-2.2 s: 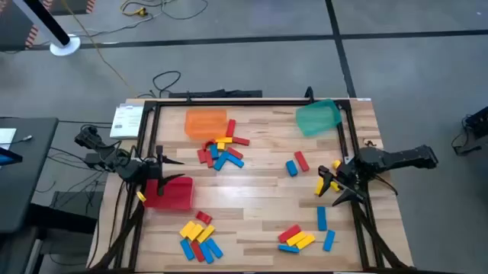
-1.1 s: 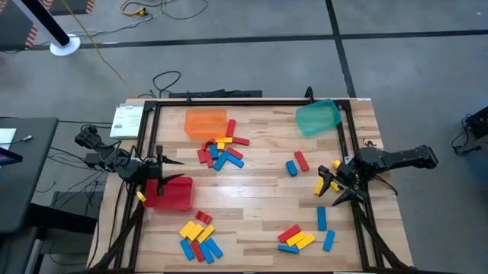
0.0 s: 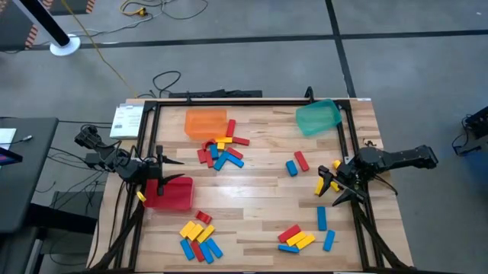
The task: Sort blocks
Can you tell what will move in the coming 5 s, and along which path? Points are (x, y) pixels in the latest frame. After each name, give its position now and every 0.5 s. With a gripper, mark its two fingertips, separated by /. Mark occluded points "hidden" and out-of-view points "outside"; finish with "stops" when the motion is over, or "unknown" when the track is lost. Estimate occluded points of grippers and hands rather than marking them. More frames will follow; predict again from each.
robot's right gripper: (332, 206)/(319, 196) (332, 206)/(319, 196) (332, 206)/(319, 196) (332, 206)/(319, 196) (339, 198)/(326, 185) (342, 186)/(333, 169) (343, 185)/(333, 169) (337, 167)/(330, 149) (302, 175)/(295, 158) (292, 175)/(297, 163) (291, 179)/(299, 170)

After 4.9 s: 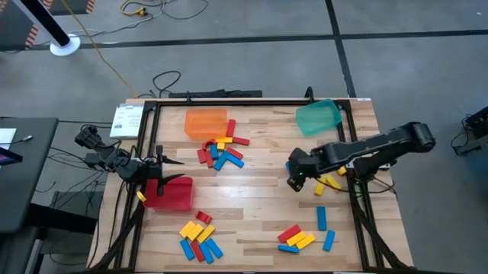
robot's right gripper: (291, 178)/(299, 169) (289, 179)/(298, 170) (289, 175)/(298, 167) (287, 170)/(294, 161) (296, 168)/(304, 159) (298, 169)/(307, 161) (297, 169)/(306, 162) (298, 169)/(305, 164) (299, 170)/(303, 166) (292, 175)/(296, 170) (262, 179)/(264, 174)

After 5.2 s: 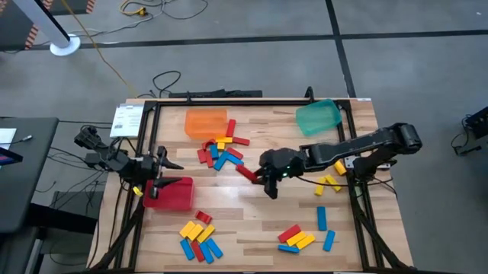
long red block: (246, 173) (207, 191) (189, 196) (186, 197) (182, 198) stops
robot's left gripper: (184, 169)/(182, 178) (181, 165)/(179, 174) (181, 166)/(179, 175) (181, 167)/(180, 176) (181, 167)/(180, 176) (182, 167)/(180, 176) (185, 168)/(184, 178) (200, 180)/(199, 189) (211, 166)/(211, 174) (212, 157)/(212, 165) (214, 160)/(213, 168)
robot's right gripper: (251, 184)/(252, 178) (214, 199)/(213, 193) (196, 202)/(195, 196) (188, 198)/(187, 193) (186, 197)/(185, 189) (189, 200)/(188, 188) (216, 202)/(213, 189) (241, 208)/(239, 194) (256, 209)/(254, 195) (260, 215)/(259, 200) (261, 217)/(260, 202)

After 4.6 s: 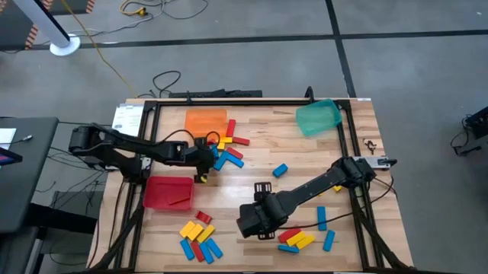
robot's left gripper: (213, 156)/(213, 164) (214, 166)/(213, 173) (217, 167)/(215, 175) (213, 157)/(208, 163) (217, 155)/(210, 160) (223, 158)/(215, 163) (222, 154)/(214, 159) (217, 161)/(213, 165) (217, 174)/(213, 178) (218, 179)/(212, 186) (221, 183)/(215, 192)
robot's right gripper: (260, 215)/(260, 201) (261, 217)/(260, 202) (262, 219)/(263, 204) (264, 225)/(265, 210) (263, 229)/(265, 214) (261, 229)/(263, 213) (252, 227)/(254, 212) (243, 208)/(246, 194) (268, 189)/(269, 176) (278, 184)/(274, 172) (284, 180)/(282, 167)

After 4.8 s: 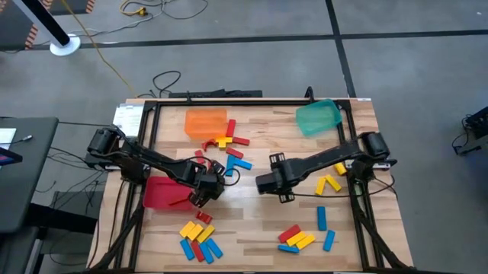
robot's left gripper: (218, 181)/(212, 190) (226, 183)/(221, 193) (228, 186)/(223, 196) (231, 185)/(226, 196) (240, 171)/(238, 182) (246, 172)/(245, 184) (245, 172)/(245, 184) (243, 166)/(243, 178) (242, 169)/(241, 183) (242, 172)/(241, 181) (242, 174)/(241, 181)
robot's right gripper: (280, 182)/(277, 169) (285, 176)/(283, 163) (281, 171)/(278, 159) (276, 173)/(275, 164) (266, 180)/(266, 174) (253, 179)/(253, 172) (248, 178)/(248, 171) (247, 179)/(248, 172) (245, 181)/(245, 174) stops

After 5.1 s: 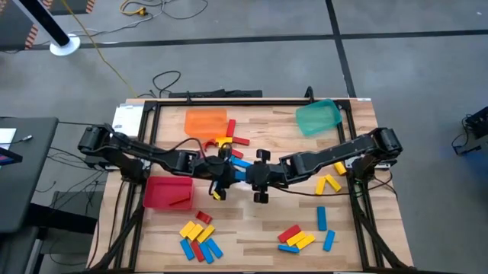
thick blue block: (240, 175) (229, 141) (215, 123) (201, 114) hidden (197, 122) stops
robot's left gripper: (241, 172)/(240, 179) (230, 143)/(231, 149) (202, 117)/(205, 122) (199, 116)/(201, 121) (199, 113)/(204, 122) (202, 134)/(204, 145) (193, 193)/(189, 206) (186, 222)/(180, 235) (187, 222)/(181, 239) (189, 220)/(187, 237) (192, 214)/(191, 226)
robot's right gripper: (246, 183)/(247, 172) (255, 180)/(258, 167) (259, 191)/(262, 178) (260, 196)/(263, 183) (259, 200)/(262, 186) stops

